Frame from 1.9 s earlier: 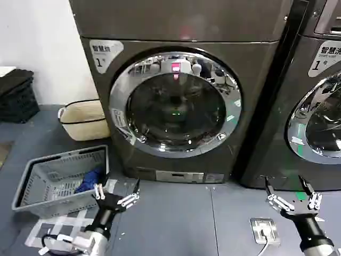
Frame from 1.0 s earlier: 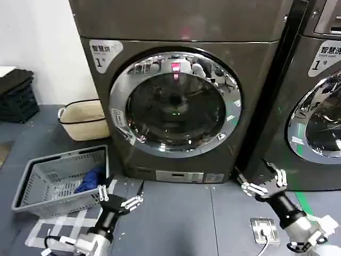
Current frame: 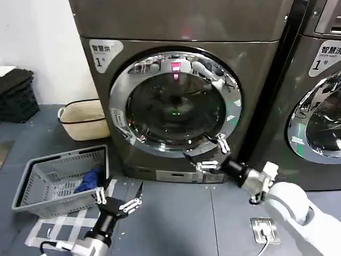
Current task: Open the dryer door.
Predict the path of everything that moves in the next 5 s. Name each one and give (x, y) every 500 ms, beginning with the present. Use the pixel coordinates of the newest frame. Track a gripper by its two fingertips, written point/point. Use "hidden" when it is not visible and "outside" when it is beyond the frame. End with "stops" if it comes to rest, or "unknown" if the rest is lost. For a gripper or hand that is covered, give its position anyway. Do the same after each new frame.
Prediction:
right gripper: (183, 153)/(202, 134) (161, 145)/(181, 125) (151, 140)/(169, 121) (140, 135)/(158, 117) (132, 132)/(150, 114) (127, 131)/(145, 114) (123, 131)/(141, 114) (117, 130)/(134, 113) (114, 131)/(131, 115) (112, 135)/(128, 118) (110, 138)/(125, 120)

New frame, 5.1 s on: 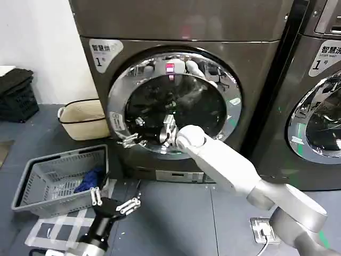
round chrome and glass dryer door: (175, 106) (173, 111) (173, 117) (173, 124) (175, 131) (178, 137) (180, 142) (182, 145) (187, 151) (209, 166) (256, 175)
left gripper: (108, 175)/(140, 180) (106, 174)/(138, 180) (90, 170)/(124, 180) (66, 158)/(97, 171) (54, 145)/(79, 163) (93, 141)/(110, 166) (129, 137)/(139, 167) (148, 135)/(156, 165) (168, 132)/(176, 163) (193, 134)/(200, 167) (220, 139)/(227, 168)
right gripper: (109, 139)/(125, 121) (107, 151)/(122, 129) (107, 165)/(121, 139) (111, 180)/(123, 147) (120, 194)/(130, 156) (146, 203)/(152, 164) (177, 206)/(182, 169) (229, 186)/(248, 159) outside outside outside

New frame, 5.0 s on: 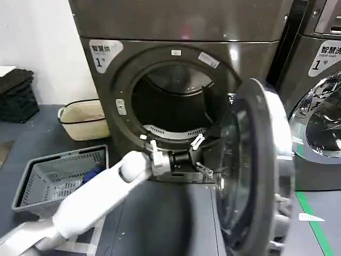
round chrome and glass dryer door: (256, 175) (296, 171) (300, 155) (304, 140) (306, 138) stops
left gripper: (220, 139)/(227, 168) (240, 139)/(249, 170) (250, 139)/(259, 169) (259, 139)/(270, 167) (220, 131)/(235, 152) (168, 122)/(188, 133) (114, 128)/(131, 133) (81, 127)/(95, 131) (58, 145)/(72, 135) (40, 163)/(55, 147) (41, 172)/(58, 153)

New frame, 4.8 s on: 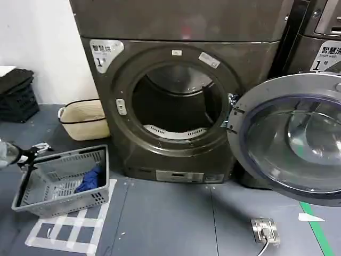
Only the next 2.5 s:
left gripper: (38, 169)/(55, 150) (45, 177)/(62, 157) stops

